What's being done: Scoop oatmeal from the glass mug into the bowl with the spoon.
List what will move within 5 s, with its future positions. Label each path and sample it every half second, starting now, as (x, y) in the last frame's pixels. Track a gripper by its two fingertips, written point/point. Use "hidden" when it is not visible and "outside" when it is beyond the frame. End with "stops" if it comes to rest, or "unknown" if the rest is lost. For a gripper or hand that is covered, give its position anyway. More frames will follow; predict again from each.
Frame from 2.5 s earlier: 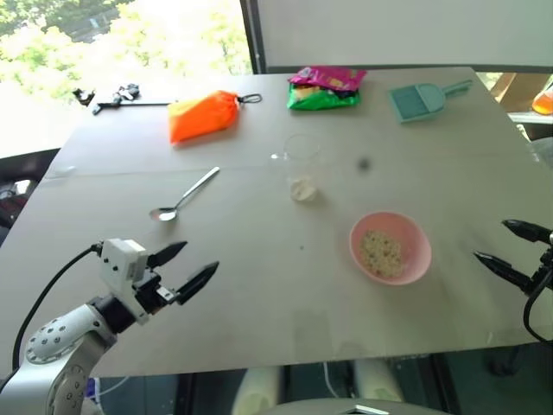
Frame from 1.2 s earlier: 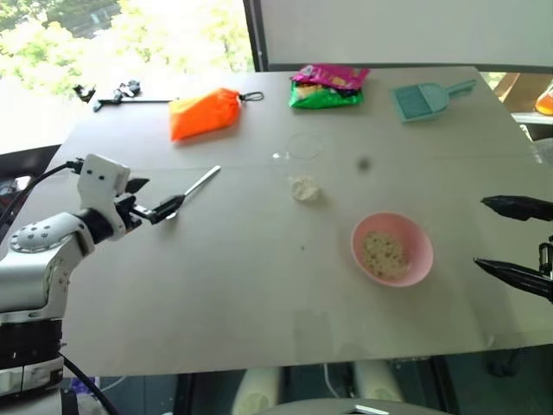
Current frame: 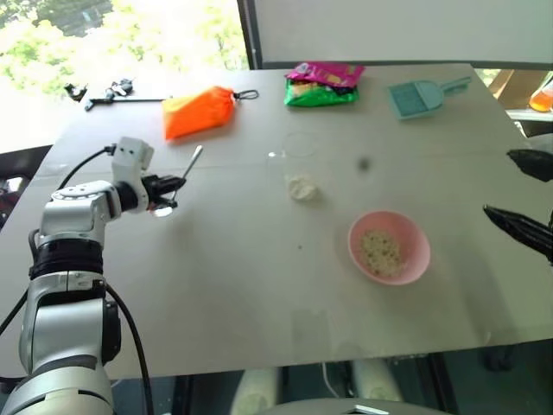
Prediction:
metal spoon: (177, 185) (220, 144) (281, 107) (316, 91) (376, 92) (445, 118) (447, 125) (436, 126) (406, 128) (384, 140) (361, 151)
glass mug: (301, 168) (301, 168) (301, 168) (301, 168) (301, 168) (301, 168) (301, 168) (300, 168) (307, 167) (326, 163) (345, 158)
left gripper: (184, 179)/(186, 182) (225, 138)/(228, 142) (282, 105)/(285, 110) (294, 84)/(304, 94) (248, 76)/(281, 99) (233, 165)/(258, 174) (258, 159)/(281, 167) (272, 154)/(287, 160) (286, 149)/(290, 152) (304, 142)/(308, 145) (322, 135)/(326, 139)
right gripper: (506, 153)/(482, 207) (440, 112)/(420, 146) (352, 73)/(345, 87) (329, 55)/(330, 61) (399, 54)/(402, 61) (473, 84)/(475, 91) (475, 93)/(478, 100) (463, 94)/(465, 101) (425, 96)/(427, 103) (394, 111)/(393, 118) (362, 127)/(359, 134)

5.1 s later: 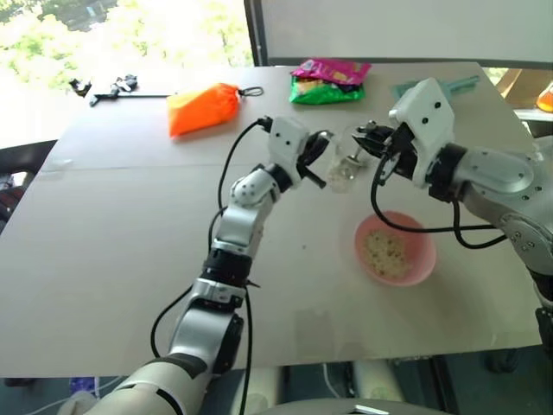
metal spoon: (357, 154) (366, 151) (369, 151) (385, 149) (411, 143) (437, 138) (445, 167) (439, 203) (436, 175) (412, 128) (344, 142)
glass mug: (348, 157) (356, 164) (356, 167) (357, 172) (361, 178) (364, 184) (364, 183) (362, 181) (358, 176) (353, 168) (319, 162)
left gripper: (326, 134)/(330, 137) (332, 138)/(337, 141) (333, 140)/(337, 143) (336, 144)/(340, 148) (341, 149)/(344, 153) (346, 155)/(349, 159) (347, 153)/(350, 158) (346, 151)/(349, 155) (340, 147)/(344, 151) (333, 140)/(338, 143) (295, 141)/(300, 144)
right gripper: (356, 130)/(353, 137) (370, 123)/(372, 130) (381, 118)/(384, 125) (402, 115)/(405, 122) (435, 110)/(437, 116) (467, 104)/(470, 111) (468, 135)/(470, 141) (452, 169)/(452, 174) (448, 142)/(447, 148) (430, 93)/(433, 100) (430, 104)/(413, 118)

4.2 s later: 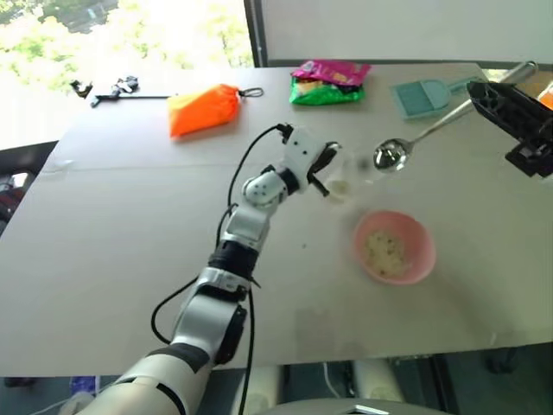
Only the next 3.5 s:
metal spoon: (444, 121) (391, 133) (313, 148) (255, 159) (230, 161) (220, 161) (221, 163) (226, 163)
glass mug: (353, 172) (353, 165) (296, 160) (246, 165) (220, 169) (213, 171) (215, 172) (220, 172)
left gripper: (334, 144)/(338, 147) (333, 137)/(338, 141) (270, 144)/(275, 146) (216, 155)/(222, 157) (191, 162)/(196, 163) (183, 164)/(195, 165) (176, 185)/(204, 186) (185, 215)/(222, 222)
right gripper: (468, 84)/(470, 92) (405, 99)/(408, 106) (446, 106)/(417, 125) (460, 165)/(434, 203) (457, 202)/(443, 253) (466, 205)/(452, 259) (480, 212)/(460, 256) (495, 223)/(467, 253)

